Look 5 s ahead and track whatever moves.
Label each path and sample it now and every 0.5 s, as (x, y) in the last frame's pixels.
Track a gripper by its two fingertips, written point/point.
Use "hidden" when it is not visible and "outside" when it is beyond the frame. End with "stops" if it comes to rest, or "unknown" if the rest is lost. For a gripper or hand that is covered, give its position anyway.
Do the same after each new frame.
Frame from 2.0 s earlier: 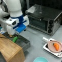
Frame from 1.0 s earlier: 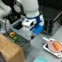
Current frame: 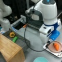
orange toy carrot: (56, 46) (56, 46) (56, 46) (56, 46) (56, 46) (56, 46) (56, 46) (56, 47) (57, 47) (57, 47) (59, 48)
pink pan with white handle: (54, 46) (54, 46) (54, 46) (54, 46) (54, 46) (54, 46) (54, 46) (54, 46) (54, 46) (55, 46) (56, 47)
gripper: (49, 42)/(55, 36) (52, 46)/(58, 40) (53, 48)/(61, 43) (54, 48)/(61, 42) (54, 48)/(61, 43) (55, 48)/(61, 43) (54, 49)/(61, 44) (53, 48)/(60, 44) (52, 49)/(59, 44) (53, 48)/(58, 44) (55, 46)/(57, 44)

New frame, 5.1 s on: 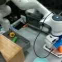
gripper: (56, 46)/(57, 45) (56, 46)/(56, 46) (56, 46)/(56, 46) (54, 47)/(58, 44) (53, 47)/(60, 42) (53, 47)/(61, 42) (56, 49)/outside (59, 52)/outside (59, 52)/outside (59, 51)/outside (58, 52)/outside

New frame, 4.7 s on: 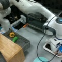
orange toy carrot: hidden hidden hidden hidden hidden (60, 50) (60, 50) (60, 50) (60, 50) (60, 50) (59, 48)
gripper: (59, 51)/outside (58, 52)/outside (58, 52)/outside (58, 52)/outside (58, 52)/outside (57, 51)/outside (57, 51)/outside (56, 51)/outside (57, 50)/outside (58, 50)/(61, 48) (57, 48)/(61, 46)

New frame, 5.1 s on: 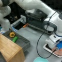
orange toy carrot: (59, 47) (56, 43) (46, 40) (37, 38) (26, 36) (20, 35) (21, 36) (21, 39) (21, 41) (22, 43) (23, 44)
gripper: (57, 47)/(60, 45) (54, 44)/(57, 42) (45, 42)/(47, 39) (35, 39)/(35, 36) (27, 38)/(25, 36) (21, 38)/(19, 36) (21, 39)/(19, 37) (22, 42)/(20, 40) (23, 44)/(20, 42) (22, 44)/(20, 42) (23, 46)/(18, 42)

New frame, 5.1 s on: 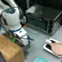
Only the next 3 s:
gripper: (24, 46)/(18, 42) (23, 44)/(18, 40) (22, 40)/(19, 35) (18, 38)/(21, 32) (18, 37)/(24, 32) (21, 34)/(28, 29) (23, 33)/(30, 28)

